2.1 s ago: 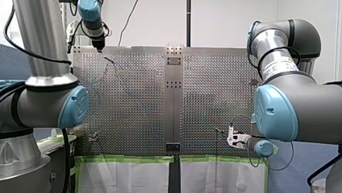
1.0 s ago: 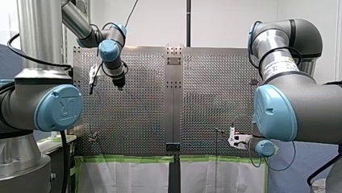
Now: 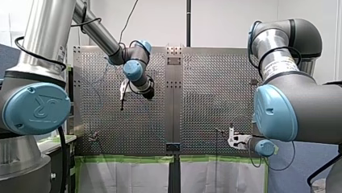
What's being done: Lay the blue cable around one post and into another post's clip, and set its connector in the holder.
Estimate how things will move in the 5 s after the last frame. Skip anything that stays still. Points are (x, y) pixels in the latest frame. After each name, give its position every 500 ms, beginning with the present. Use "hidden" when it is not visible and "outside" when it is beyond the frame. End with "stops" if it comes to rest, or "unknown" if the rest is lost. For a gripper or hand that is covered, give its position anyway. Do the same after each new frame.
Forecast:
blue cable: (137, 103) (137, 103) (137, 104) (136, 107) (134, 112) (131, 117) (129, 125) (126, 131) (125, 135) stops
robot's left gripper: (152, 96) (168, 94) (183, 102) (189, 110) (176, 123) (181, 133) (181, 146) (178, 155) (173, 161) (179, 150) (179, 147)

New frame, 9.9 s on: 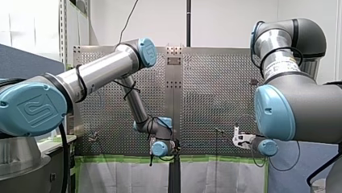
robot's right gripper: (244, 138) (246, 138) (247, 138) (248, 138) (250, 138) (250, 138) (250, 138) (250, 138) (253, 138) stops

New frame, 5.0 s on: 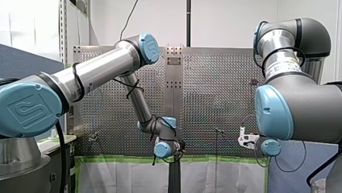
robot's left gripper: (184, 145) (181, 144) (178, 142) (181, 138) (183, 141) (188, 146) (189, 146) (189, 146) (190, 144) stops

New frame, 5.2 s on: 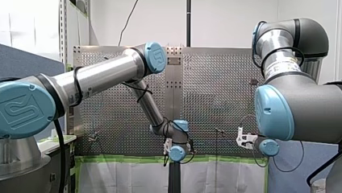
robot's left gripper: (191, 143) (191, 143) (191, 143) (192, 143) (196, 144) (201, 140) (205, 143) (210, 138) (210, 139) (209, 140) (206, 142)
robot's right gripper: (251, 139) (251, 139) (251, 139) (251, 139) (253, 139) (258, 139) (263, 139) (265, 137) stops

